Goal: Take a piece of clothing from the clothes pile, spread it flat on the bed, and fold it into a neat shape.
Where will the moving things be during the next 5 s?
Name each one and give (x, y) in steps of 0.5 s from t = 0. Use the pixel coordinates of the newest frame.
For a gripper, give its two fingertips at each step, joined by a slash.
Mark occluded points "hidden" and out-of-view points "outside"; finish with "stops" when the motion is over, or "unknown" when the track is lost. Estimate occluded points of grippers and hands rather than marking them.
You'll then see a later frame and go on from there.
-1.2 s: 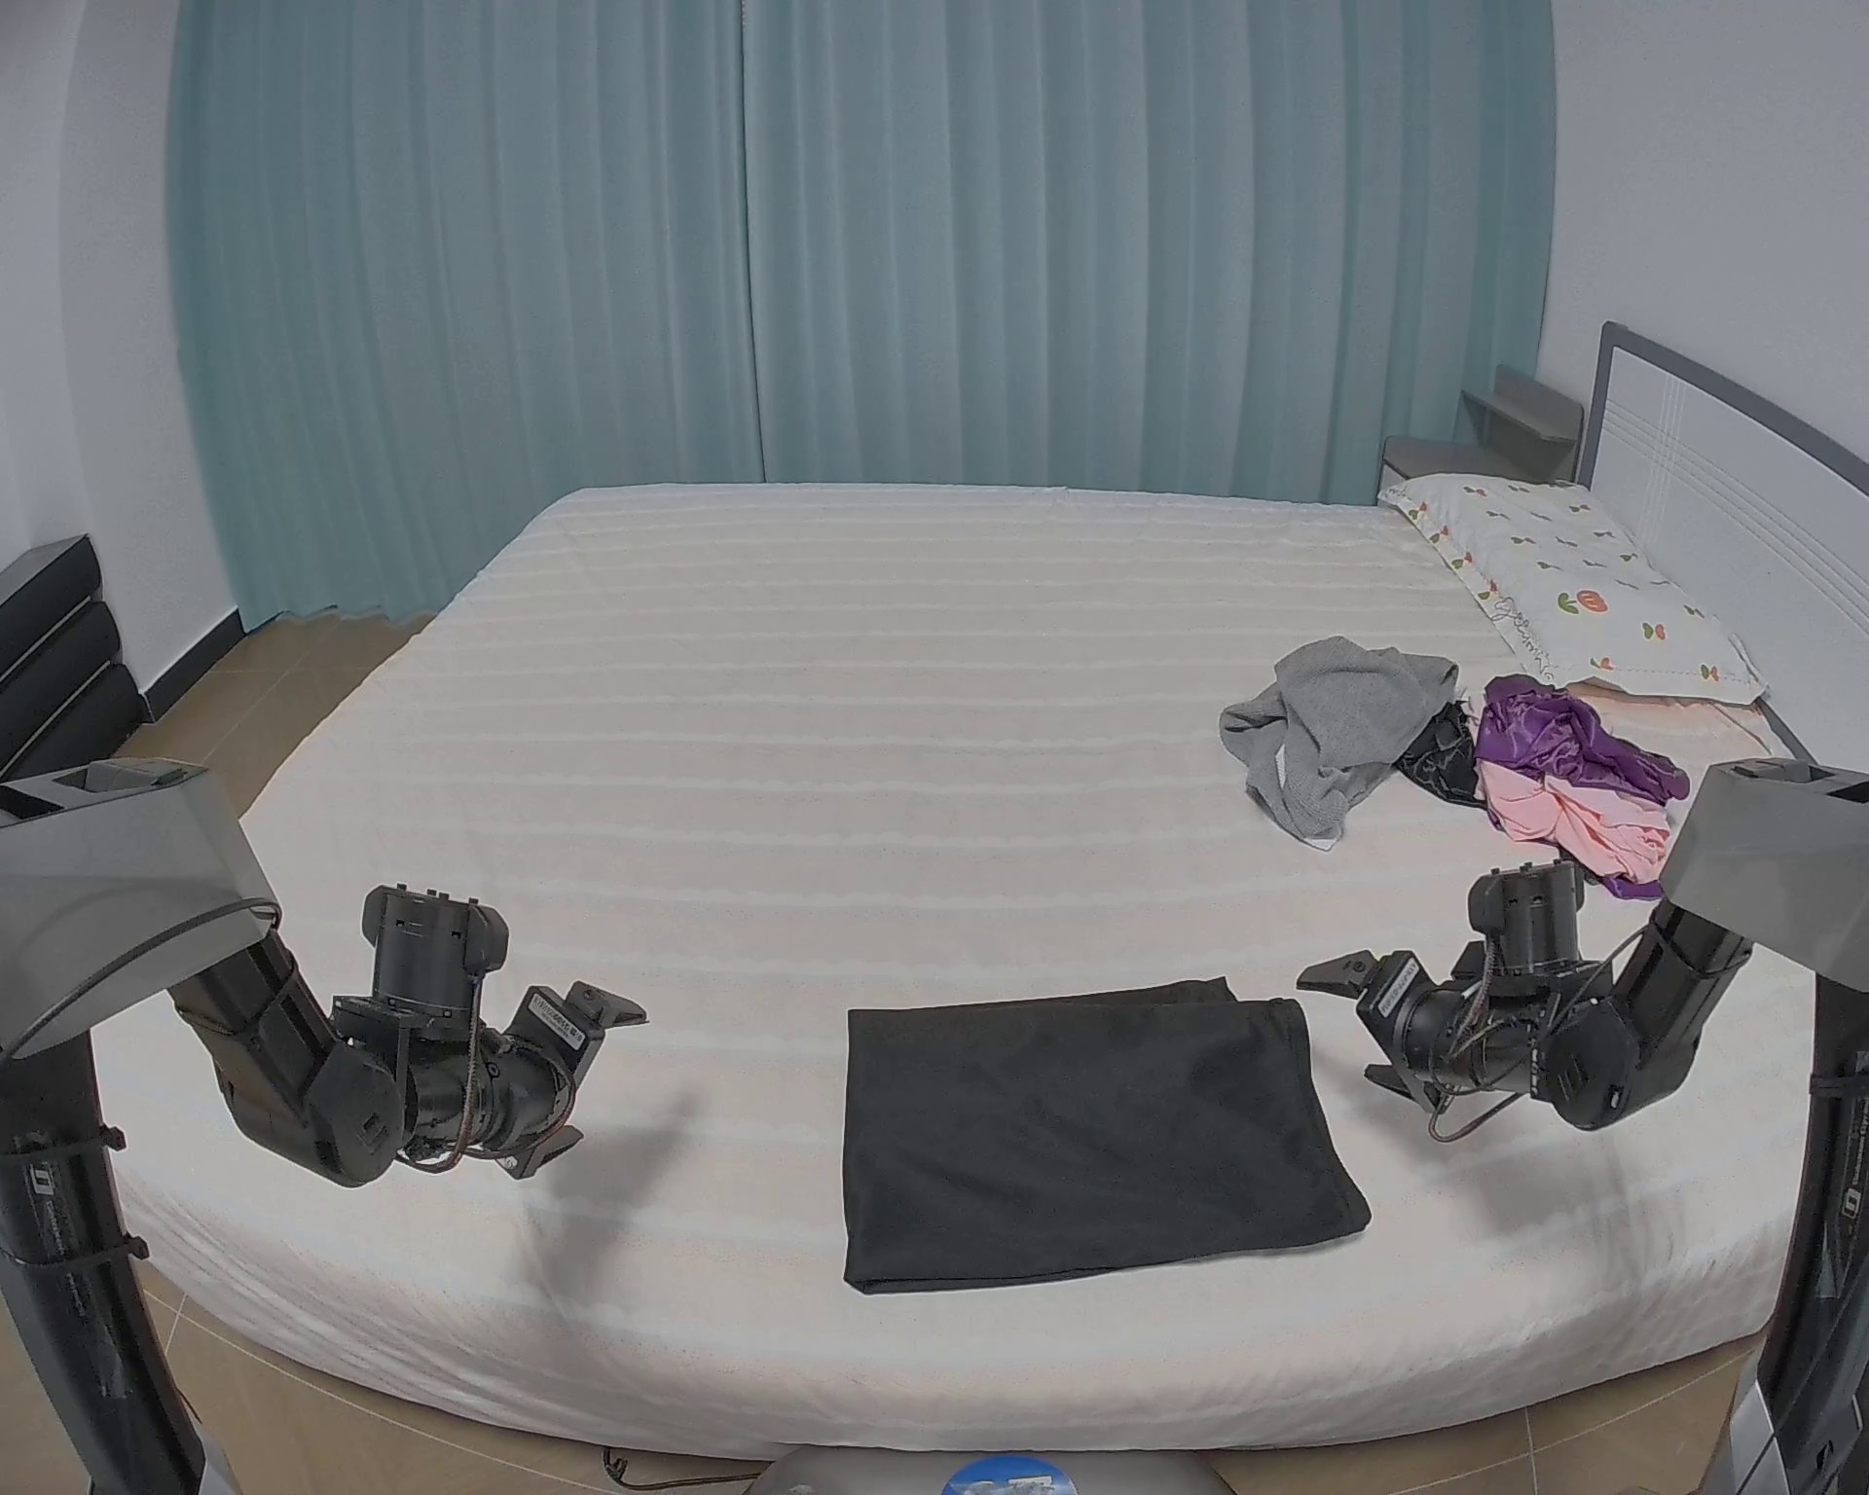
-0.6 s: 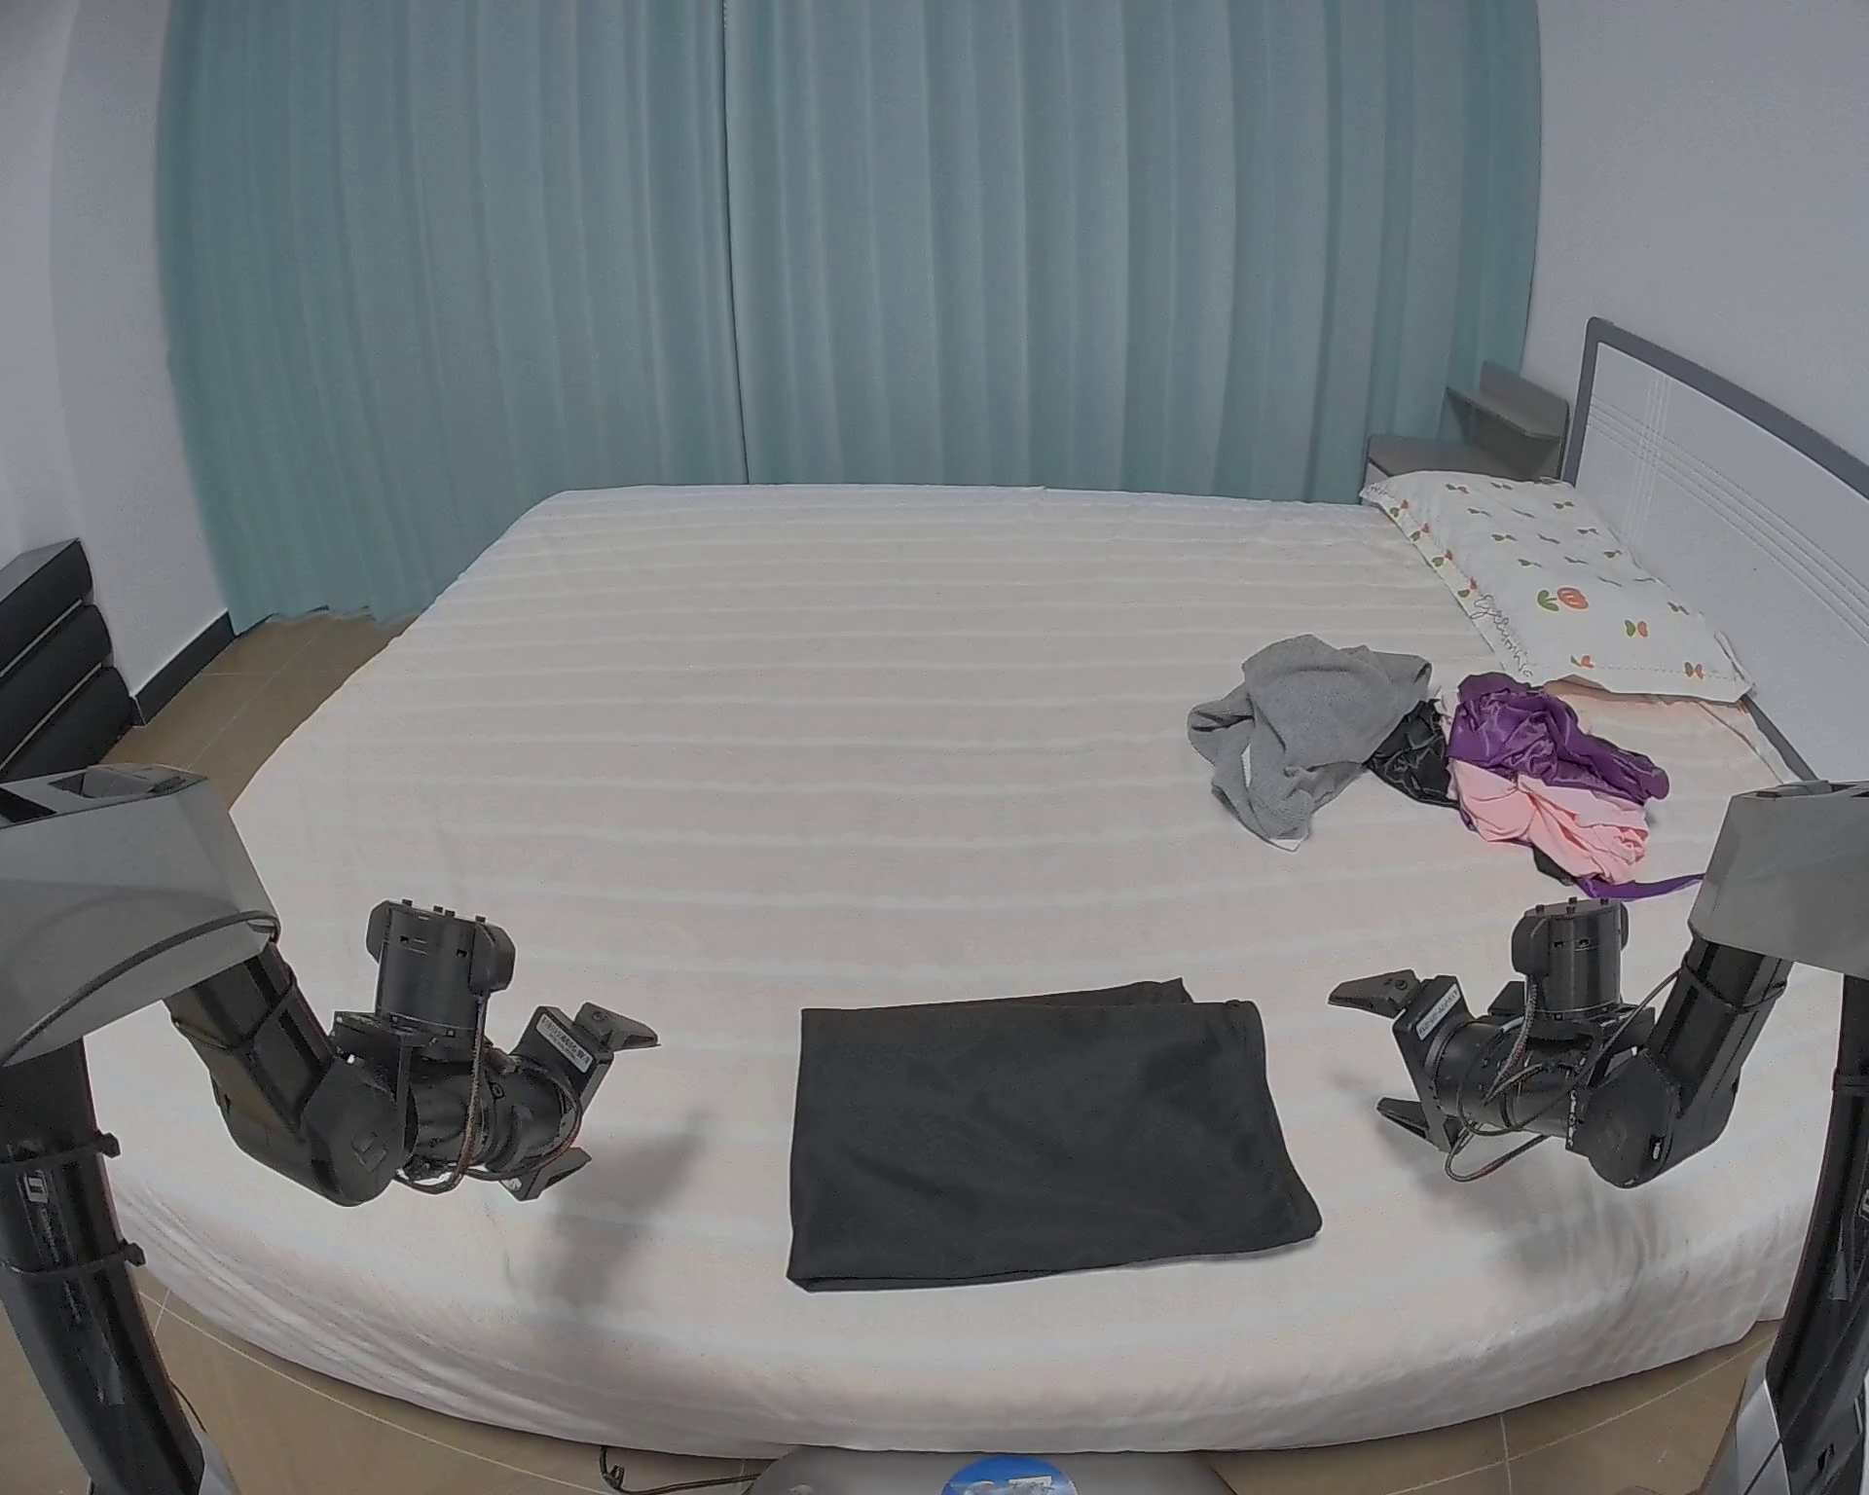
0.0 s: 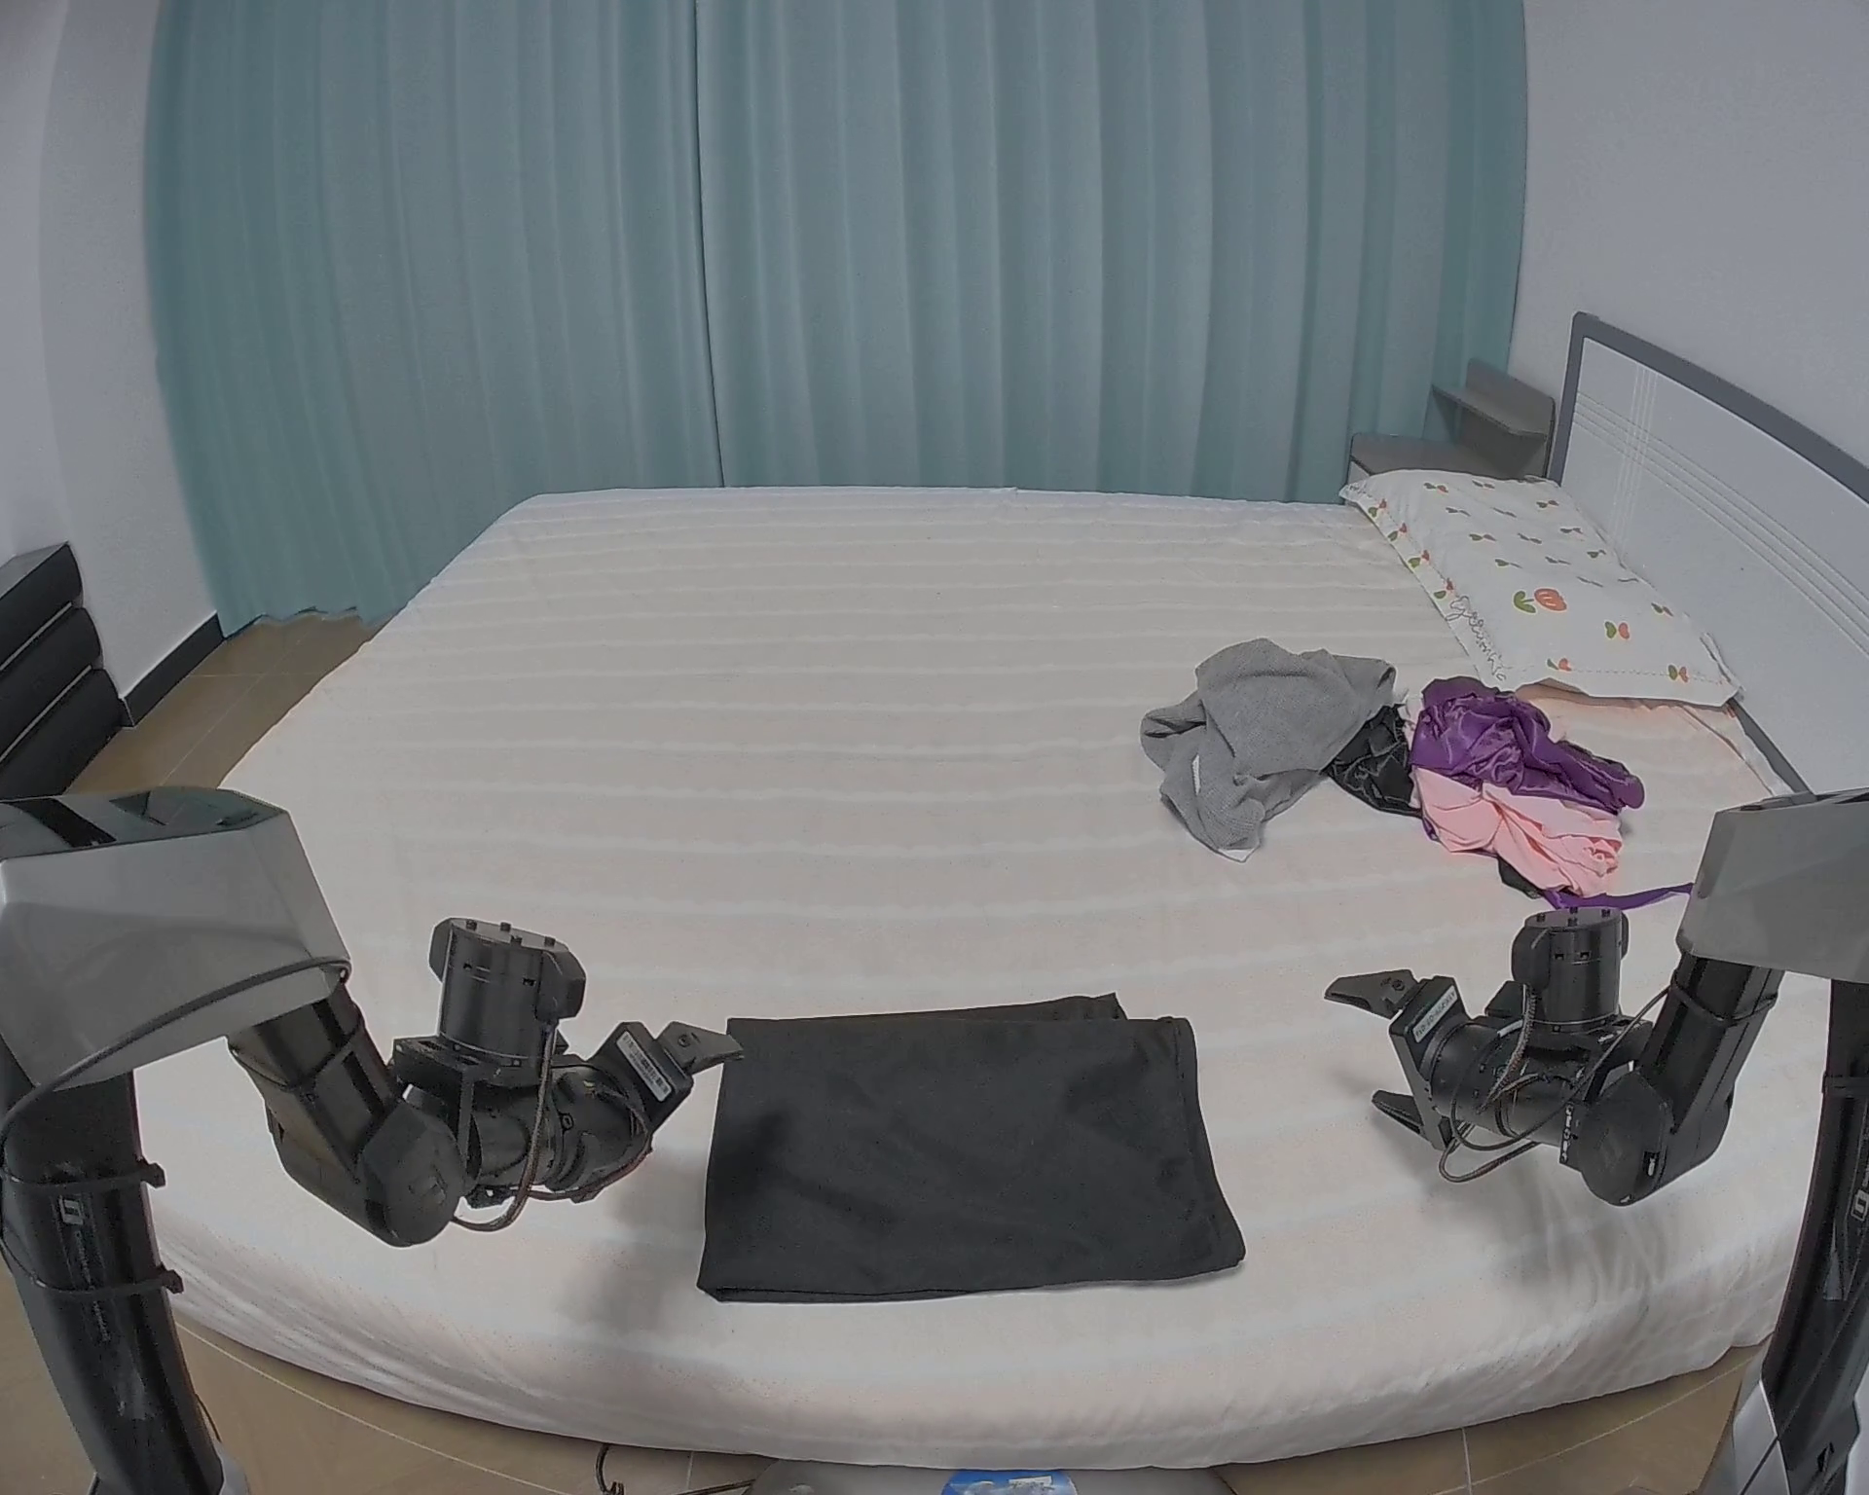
folded black garment: (964, 1150) (964, 1150) (964, 1150) (963, 1150) (960, 1150) (958, 1150) (958, 1150) (958, 1150) (942, 1157) (926, 1164) (925, 1167)
robot's left gripper: (648, 1146)/(734, 1054) (673, 1165)/(783, 1115) (693, 1166)/(803, 1117) (714, 1159)/(801, 1122) (746, 1132)/(754, 1128) (734, 1140)/(741, 1135) (734, 1138)/(741, 1133) (729, 1135)/(736, 1131) (704, 1138)/(711, 1133) (689, 1143)/(696, 1137) (686, 1149)/(693, 1144)
robot's right gripper: (1334, 994)/(1378, 1097) (1325, 1010)/(1370, 1109) (1319, 1016)/(1366, 1114) (1319, 1015)/(1366, 1113) (1319, 1017)/(1366, 1115) (1319, 1017)/(1366, 1115) (1319, 1021)/(1367, 1117) (1316, 1029)/(1367, 1123) stops

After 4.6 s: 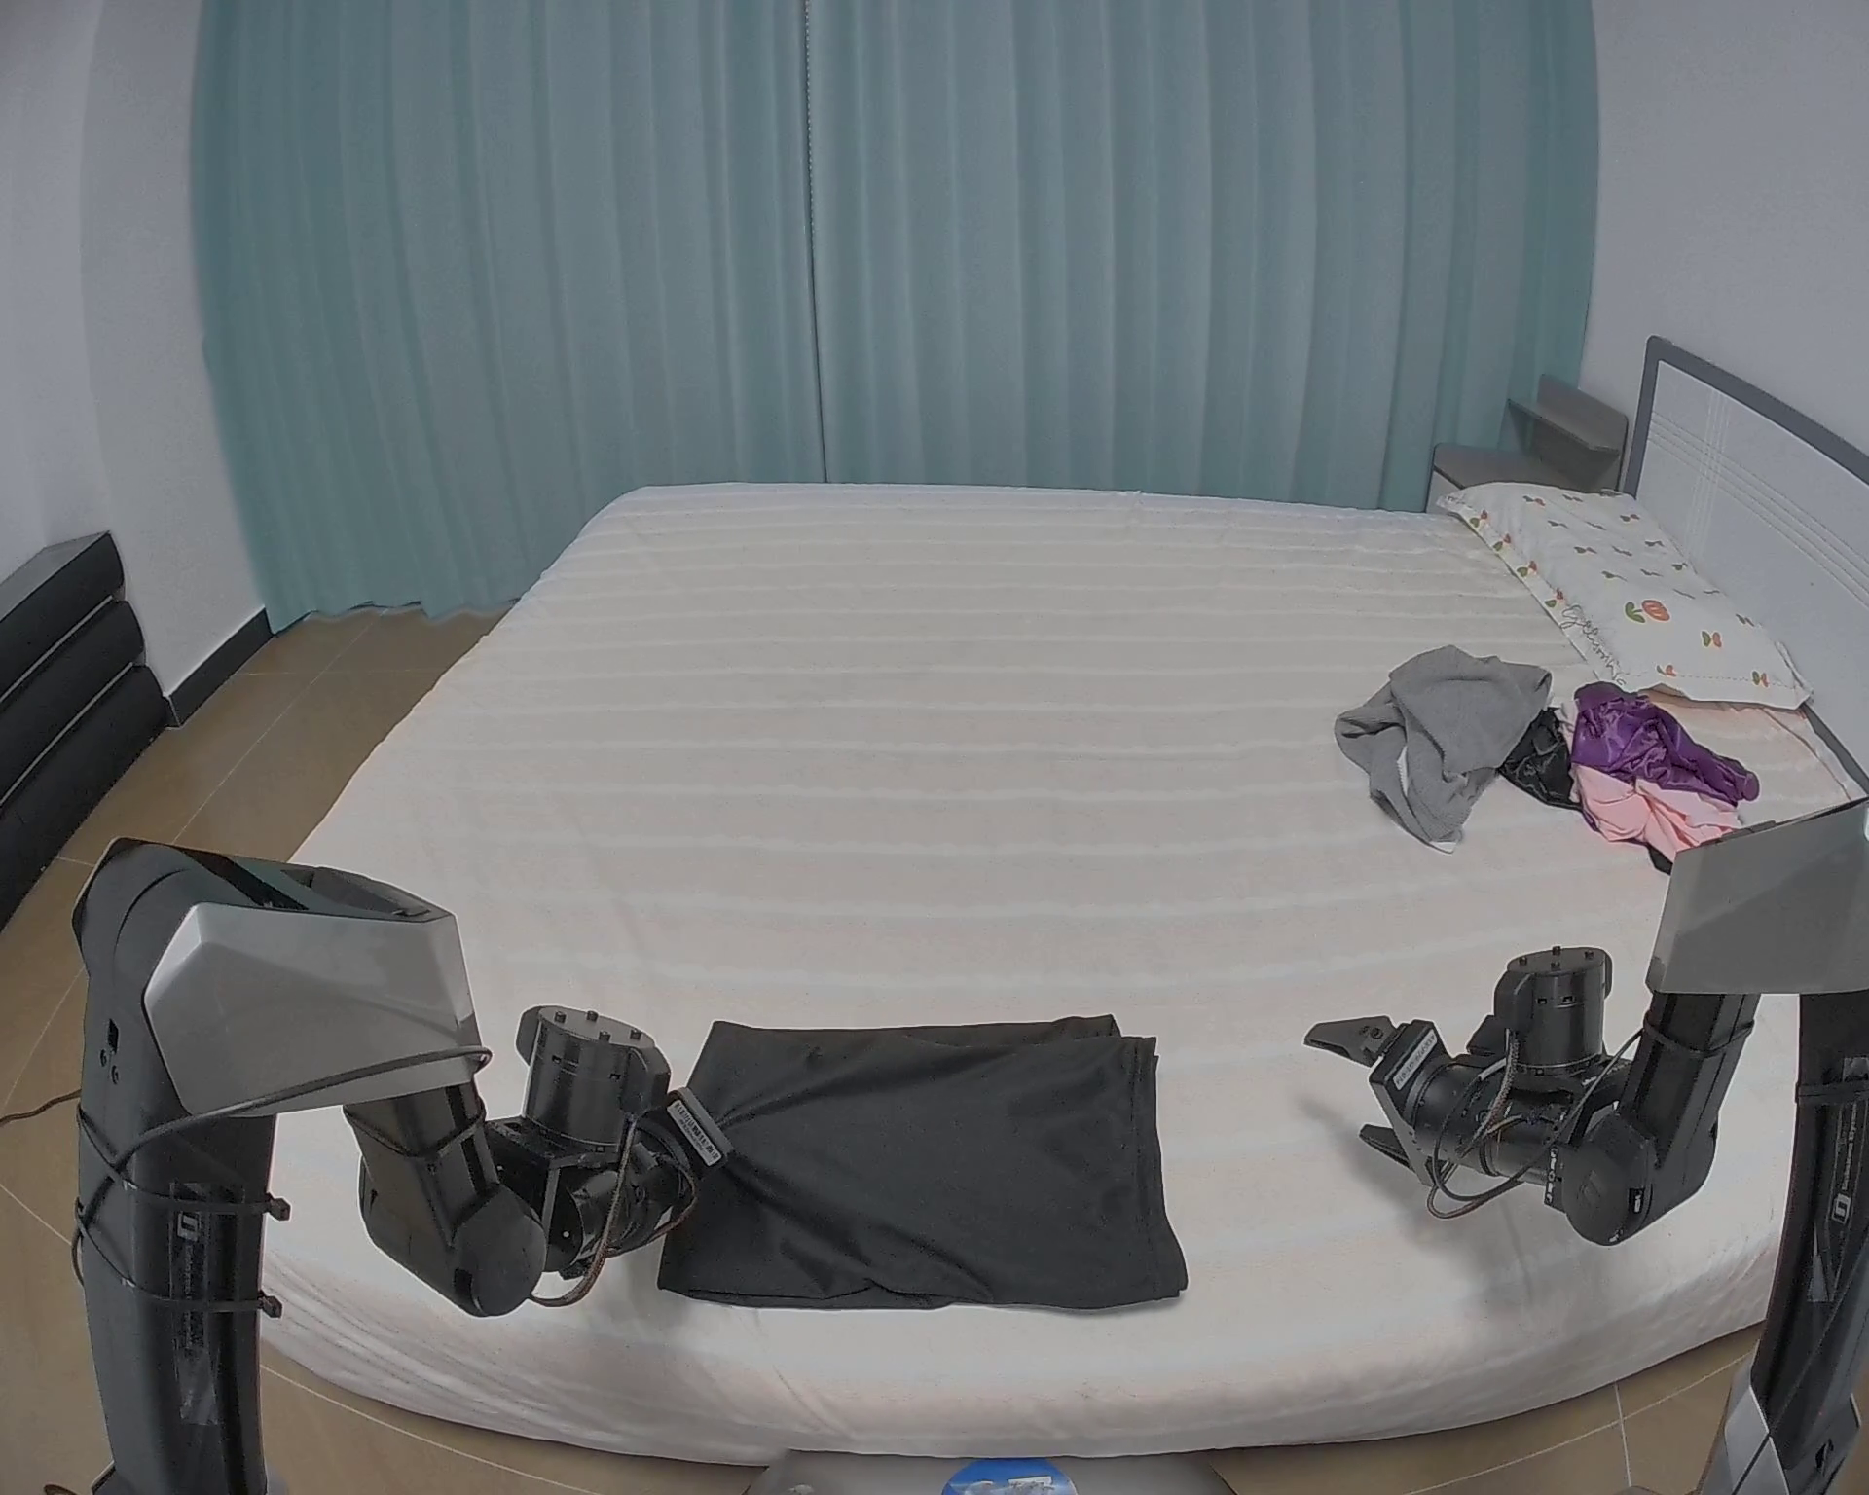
robot's left gripper: (688, 1144)/(694, 1138) (688, 1152)/(695, 1146) (661, 1185)/(727, 1140) (648, 1200)/(748, 1129) (603, 1129)/(685, 1037) (484, 944)/(564, 828) (243, 866)/(341, 761) outside/(69, 928) outside outside/(23, 1159) (44, 1215)/(172, 1275)
robot's right gripper: (1312, 1039)/(1365, 1131) (1312, 1039)/(1365, 1131) (1310, 1040)/(1363, 1132) (1310, 1042)/(1363, 1134) (1353, 1001)/(1401, 1098) (1458, 850)/(1496, 964) (1650, 890)/(1697, 957) (1780, 1132)/(1847, 1090) (1825, 1222)/outside (1849, 1174)/outside (1786, 1225)/outside

